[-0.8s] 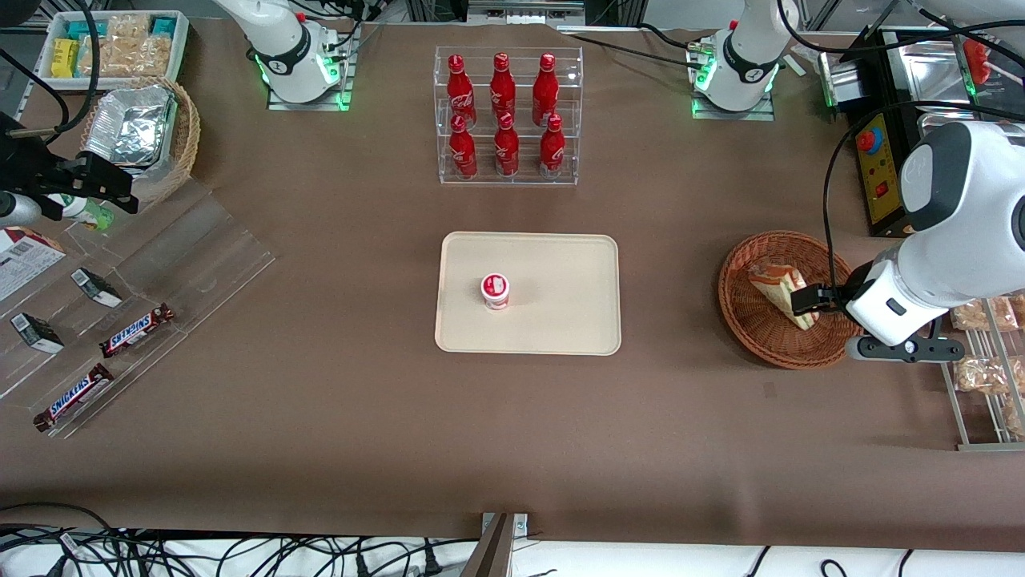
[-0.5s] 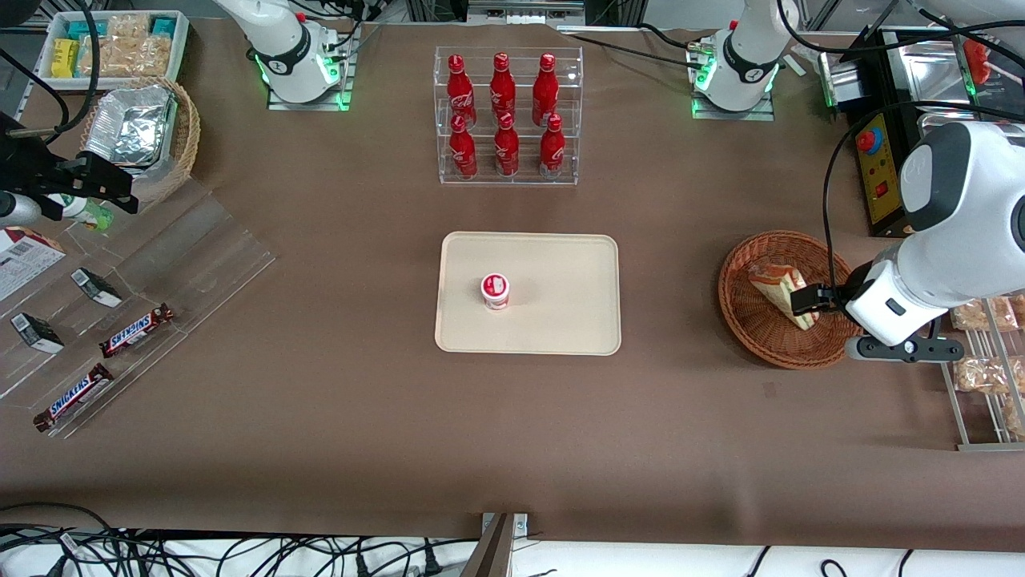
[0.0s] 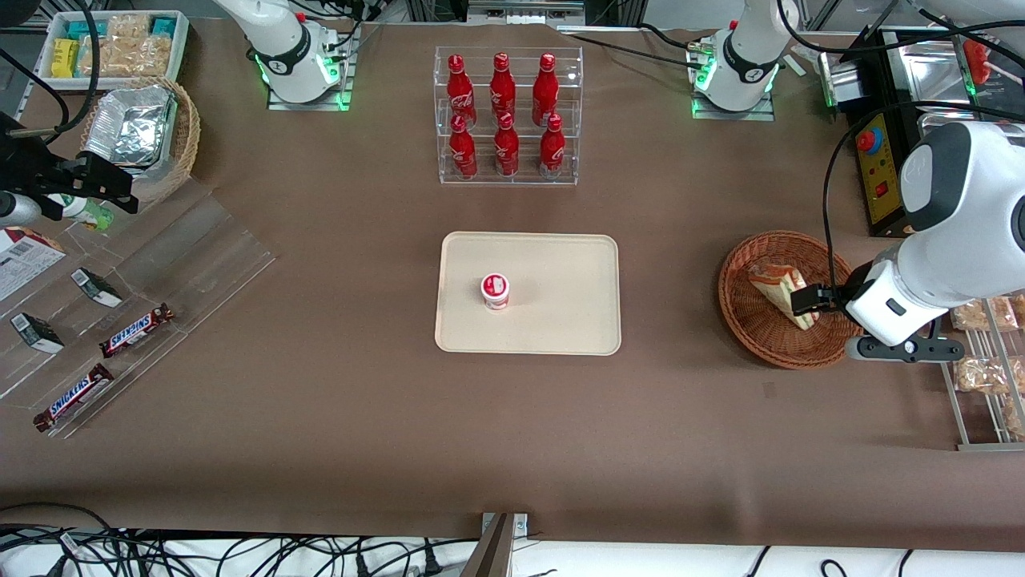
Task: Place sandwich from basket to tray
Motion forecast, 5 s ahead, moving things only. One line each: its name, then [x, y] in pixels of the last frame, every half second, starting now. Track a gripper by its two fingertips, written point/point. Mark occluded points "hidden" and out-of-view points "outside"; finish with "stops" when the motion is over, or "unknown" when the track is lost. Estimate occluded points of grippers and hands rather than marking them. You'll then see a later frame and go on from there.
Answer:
triangular sandwich: [783, 295] [783, 295] [783, 295] [783, 295] [783, 295] [783, 295] [783, 295] [783, 295] [790, 291] [767, 282] [706, 276]
gripper: [797, 310]/[854, 312] [821, 318]/[872, 305] [782, 324]/[821, 297] [782, 307]/[818, 278] [775, 306]/[807, 276] [774, 303]/[806, 274] [775, 298]/[800, 275] [780, 293]/[793, 281] [792, 286]/[804, 278] [770, 271]/[787, 266] [703, 255]/[721, 254]

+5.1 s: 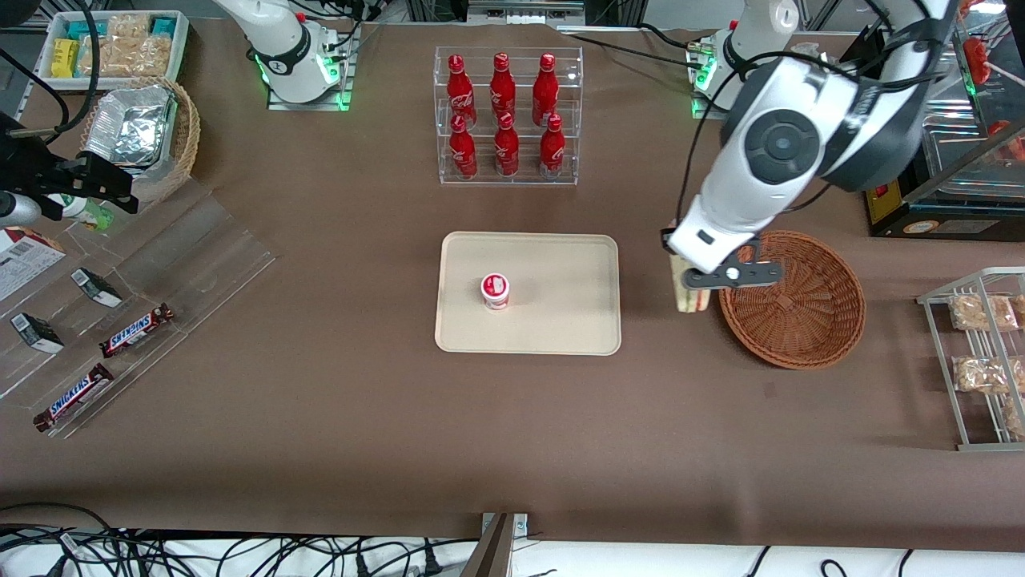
triangular sandwich: [689, 276] [624, 282] [591, 288] [582, 295] stops
gripper: [683, 254]/[701, 253] [612, 266]/[628, 265] [580, 270]/[595, 269] [570, 283]/[585, 281] [573, 285]/[588, 283] [573, 282]/[587, 281] [571, 282]/[590, 279] [559, 281]/[601, 276] [573, 287]/[619, 277] [634, 298]/[686, 290] [708, 301]/[766, 298]

